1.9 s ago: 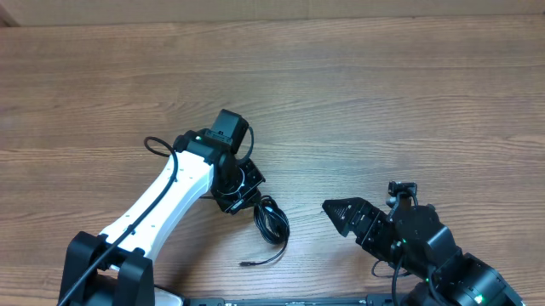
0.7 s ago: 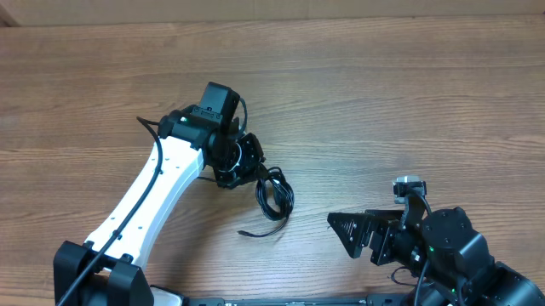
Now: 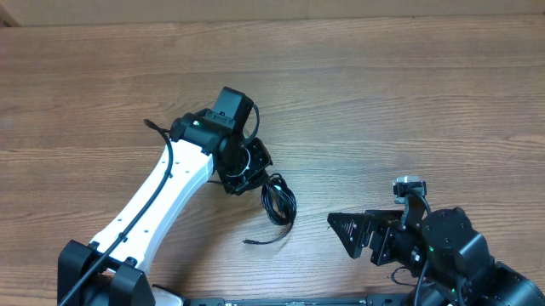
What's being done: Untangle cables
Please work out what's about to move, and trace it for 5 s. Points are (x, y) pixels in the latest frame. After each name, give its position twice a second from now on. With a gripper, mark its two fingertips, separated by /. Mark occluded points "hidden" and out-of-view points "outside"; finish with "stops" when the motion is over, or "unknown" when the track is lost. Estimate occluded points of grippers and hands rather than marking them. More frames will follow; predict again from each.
coiled black cable bundle: (278, 203) (273, 200) (269, 202) (265, 207) (267, 205) (271, 203) stops
robot's left gripper: (269, 179)/(269, 179) (265, 177)/(265, 177) (261, 182)/(261, 182) (258, 189)/(258, 189) (258, 186)/(258, 186) stops
robot's right gripper: (331, 218)/(364, 214) (331, 218)/(364, 214) (331, 218)/(364, 214) (331, 218)/(364, 214) (335, 208)/(367, 203) (324, 213)/(348, 219) (302, 218)/(330, 235) (287, 215)/(310, 241) (284, 206)/(302, 238) (283, 206)/(301, 239) (273, 206)/(286, 230)

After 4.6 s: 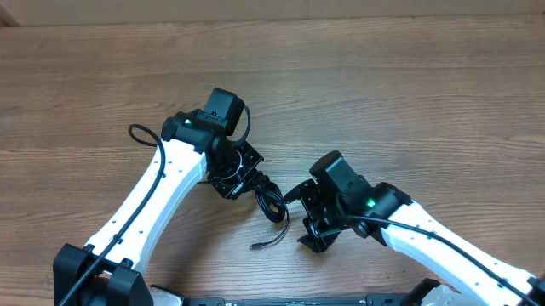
coiled black cable bundle: (271, 202) (269, 198) (267, 195) (261, 191) (248, 193) (232, 199) (260, 200) (263, 197) (267, 195) stops
robot's left gripper: (260, 184)/(260, 184) (260, 184)/(260, 184) (256, 187)/(257, 186) (239, 191)/(239, 191) (224, 184)/(225, 184) (218, 183)/(218, 182) (243, 186)/(243, 186) (246, 184)/(246, 184) (251, 185)/(251, 185) (253, 186)/(253, 186) (228, 187)/(232, 180)
robot's right gripper: (282, 205)/(300, 238) (273, 207)/(284, 229) (277, 211)/(277, 212) (276, 198)/(276, 198) (287, 212)/(287, 212) (281, 208)/(300, 221) (271, 192)/(289, 230) (261, 189)/(273, 219) (265, 186)/(276, 215) (275, 199)/(276, 200) (278, 198)/(278, 199)

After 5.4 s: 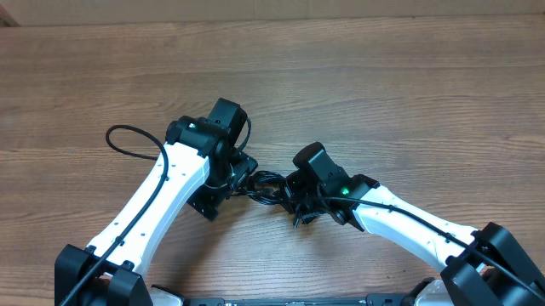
coiled black cable bundle: (268, 190) (268, 193) (266, 193) (260, 185) (256, 189) (267, 195) (276, 207) stops
robot's left gripper: (217, 213)/(245, 178) (239, 230)/(247, 206) (236, 207)/(236, 207) (218, 163)/(218, 163) (218, 160)/(218, 160) (245, 152)/(245, 152) (220, 160)/(254, 142) (231, 202)/(244, 193) (233, 234)/(242, 225) (239, 224)/(248, 214) (247, 225)/(253, 218)
robot's right gripper: (278, 198)/(278, 199) (278, 198)/(278, 199) (277, 203)/(278, 203) (274, 196)/(274, 197) (273, 199)/(273, 199) (285, 201)/(285, 202) (293, 212)/(293, 213) stops

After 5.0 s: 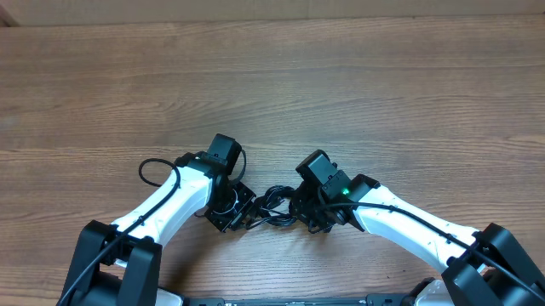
robot's left gripper: (247, 225)/(253, 218) (246, 217)/(247, 216) (229, 173)/(229, 172) (212, 193)/(226, 181) (225, 225)/(236, 217) (235, 231)/(246, 222) (244, 226)/(251, 221) (240, 227)/(248, 219) (242, 227)/(248, 221) (243, 225)/(246, 222) (240, 218)/(242, 215)

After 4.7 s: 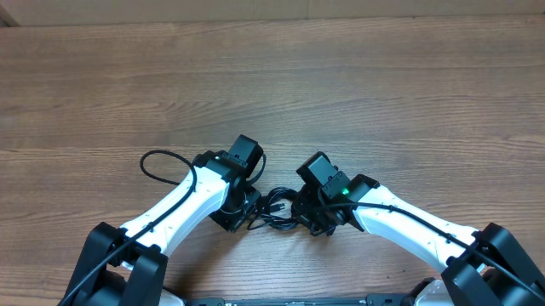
coiled black cable bundle: (279, 210) (279, 209) (280, 209) (278, 210) (276, 211) (286, 215) (294, 219) stops
robot's left gripper: (242, 218)/(242, 217) (241, 219)/(245, 215) (245, 223)/(250, 217) (245, 220)/(245, 220) (225, 191)/(225, 191) (206, 193)/(227, 168) (203, 197)/(236, 169) (229, 198)/(265, 177) (264, 208)/(303, 196) (263, 244)/(292, 220) (277, 264)/(295, 244)
robot's right gripper: (296, 217)/(298, 219) (296, 217)/(299, 219) (296, 217)/(299, 219) (295, 218)/(298, 220) (298, 223)/(299, 223) (311, 224)/(312, 225) (302, 193)/(344, 206) (385, 184)/(424, 211) (403, 200)/(440, 227) (406, 205)/(444, 232) (409, 210)/(449, 238)

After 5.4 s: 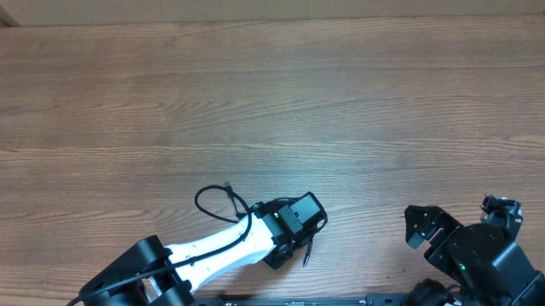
coiled black cable bundle: (283, 222) (284, 199) (284, 199) (276, 192) (267, 186) (270, 186) (274, 189) (275, 194) (276, 197) (274, 198) (271, 202)
robot's left gripper: (283, 245)/(283, 245) (268, 209)/(284, 200) (258, 206)/(286, 197) (263, 209)/(274, 206) (249, 200)/(250, 200) (248, 178)/(249, 178) (257, 191)/(257, 191) (263, 195)/(263, 195) (263, 194)/(263, 194) (275, 189)/(275, 189) (254, 198)/(254, 198)
robot's right gripper: (410, 213)/(450, 240) (409, 210)/(449, 238) (409, 198)/(447, 226) (399, 188)/(434, 217) (376, 185)/(414, 214) (338, 180)/(369, 188) (294, 196)/(321, 185) (291, 189)/(304, 181) (288, 189)/(288, 189) (267, 219)/(267, 219) (285, 224)/(285, 224)

